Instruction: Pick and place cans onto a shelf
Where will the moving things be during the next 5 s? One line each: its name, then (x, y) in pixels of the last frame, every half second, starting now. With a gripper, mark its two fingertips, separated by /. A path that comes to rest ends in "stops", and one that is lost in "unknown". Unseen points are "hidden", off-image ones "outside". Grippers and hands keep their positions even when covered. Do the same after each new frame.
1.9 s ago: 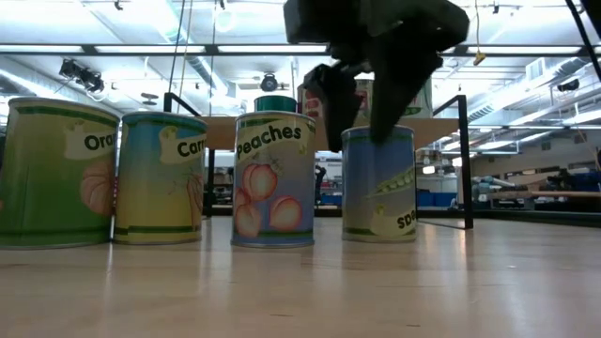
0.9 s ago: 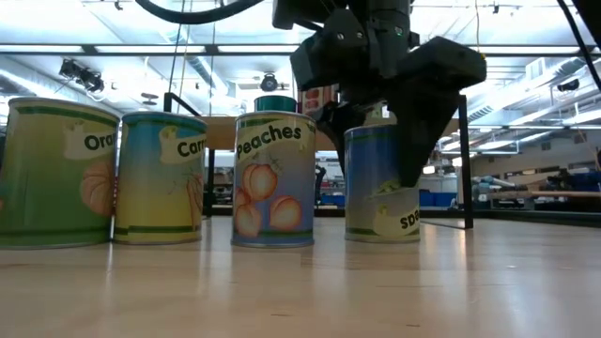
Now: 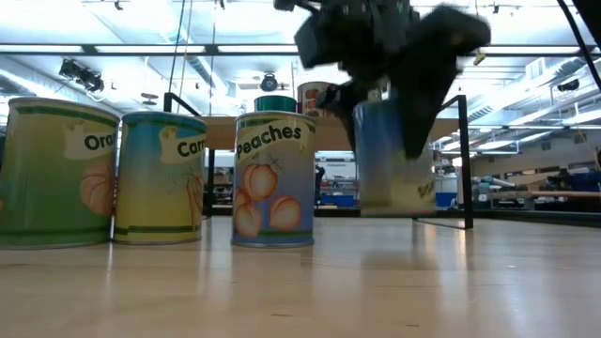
blue peas can: (394, 158) (378, 39) (351, 20) (366, 34) (381, 73) (391, 83) hidden hidden hidden (389, 77) (338, 2)
robot's right gripper: (411, 159)/(366, 169) (390, 11)/(354, 48) outside/(337, 21) (359, 28)/(355, 39) (378, 81)/(377, 88) (372, 87)/(389, 96) (377, 102)/(402, 109) (383, 112)/(410, 116) (383, 112)/(410, 116) (366, 83)/(391, 93) outside/(339, 12)

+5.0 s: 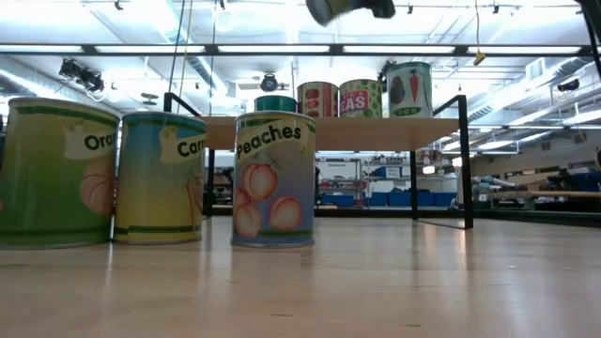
blue peas can: (338, 2) hidden hidden hidden hidden hidden hidden hidden hidden hidden (390, 13)
robot's right gripper: outside/(339, 12) outside outside outside outside outside outside outside outside outside outside

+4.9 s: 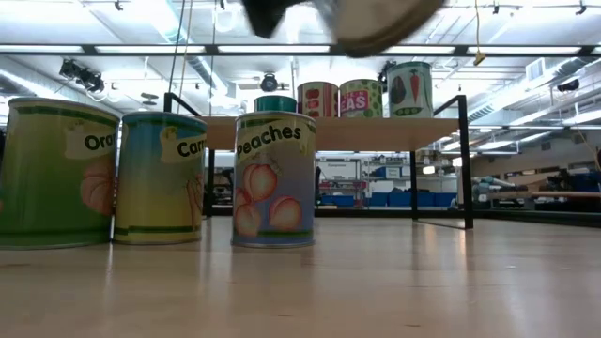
blue peas can: (385, 2) (410, 55) (428, 117) (427, 161) (429, 164) (468, 165) (476, 171) stops
peaches can: (274, 179) (274, 179) (274, 179) (274, 179) (274, 179) (269, 179) (256, 179) stops
robot's left gripper: outside (492, 77)/outside (454, 144)/(502, 101) (451, 186)/(502, 164) (448, 194)/(498, 178) (425, 221)/(488, 198) (408, 193)/(454, 170) (396, 98)/(435, 43) outside outside outside
robot's right gripper: outside outside outside outside outside outside outside outside outside/(467, 25) (505, 11)/(409, 75) (508, 86)/(404, 114)

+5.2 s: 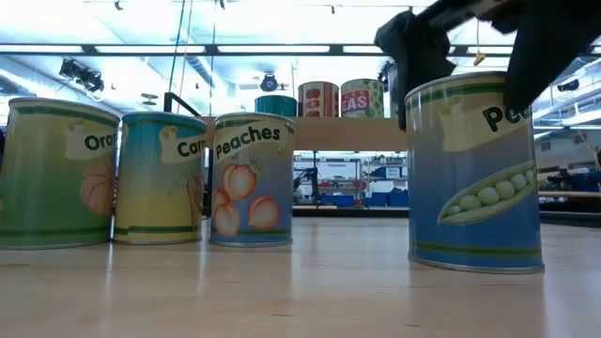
blue peas can: (473, 172) (473, 172) (459, 149) (429, 17) (386, 0) (392, 38) (387, 85) (386, 95) (390, 101) (393, 102) hidden
robot's left gripper: outside outside outside outside outside outside (261, 22)/(274, 4) (263, 38)/(276, 16) (268, 32)/(281, 9) stops
robot's right gripper: (512, 112)/(409, 132) (503, 169)/(411, 173) (486, 156)/(412, 164) (444, 11)/(401, 38) outside (387, 43)/(387, 52) (385, 88)/(383, 95) (384, 94)/(379, 102) (389, 105)/(381, 112) (391, 107)/(383, 114) (398, 104)/(388, 113)

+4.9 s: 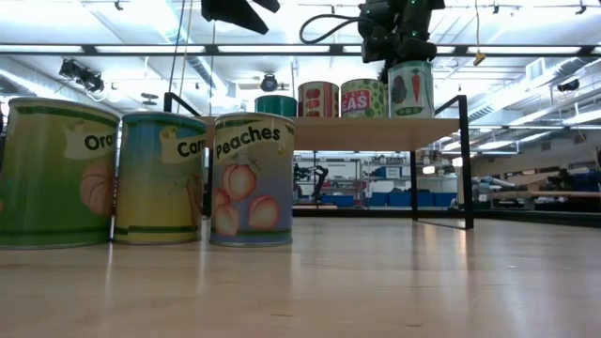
robot's left gripper: (268, 32)/(279, 10) (264, 23)/outside (266, 21)/outside (268, 20)/outside (268, 20)/outside (268, 20)/outside (268, 20)/outside (268, 20)/outside (238, 16)/outside (218, 16)/outside (193, 34)/(185, 3)
robot's right gripper: (397, 107)/(387, 115) (393, 97)/(385, 105) (383, 95)/(393, 107) (384, 102)/(393, 112) (392, 102)/(393, 111) (396, 101)/(388, 109) (397, 99)/(387, 106) (385, 76)/(380, 84) (367, 31)/(365, 46) outside/(321, 14) outside/(287, 9)

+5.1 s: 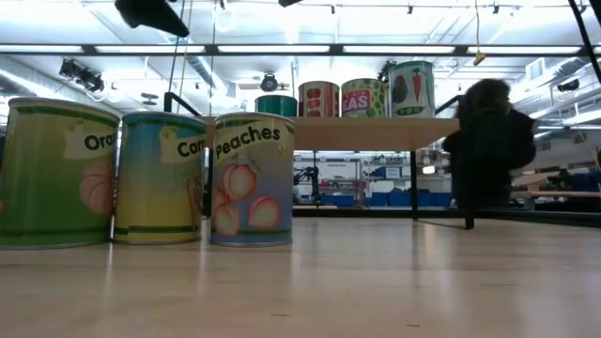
peaches can: (253, 179) (253, 179) (253, 179) (253, 179) (252, 179) (251, 179) (248, 179) (258, 140) (271, 44) (291, 4) (326, 52)
robot's left gripper: (189, 34)/outside (173, 31)/outside (162, 40)/outside (164, 37)/outside (163, 38)/outside (163, 38)/outside (163, 39)/outside (162, 40)/outside (162, 40)/outside (163, 41)/outside (165, 42)/(168, 1)
robot's right gripper: outside/(282, 6) outside outside/(212, 7) (196, 17)/(219, 59) (240, 104)/(247, 118) (243, 155)/(254, 159) (224, 177)/(244, 181) (233, 152)/(245, 160) (258, 27)/(254, 54) outside/(284, 1) (319, 47)/(319, 59)

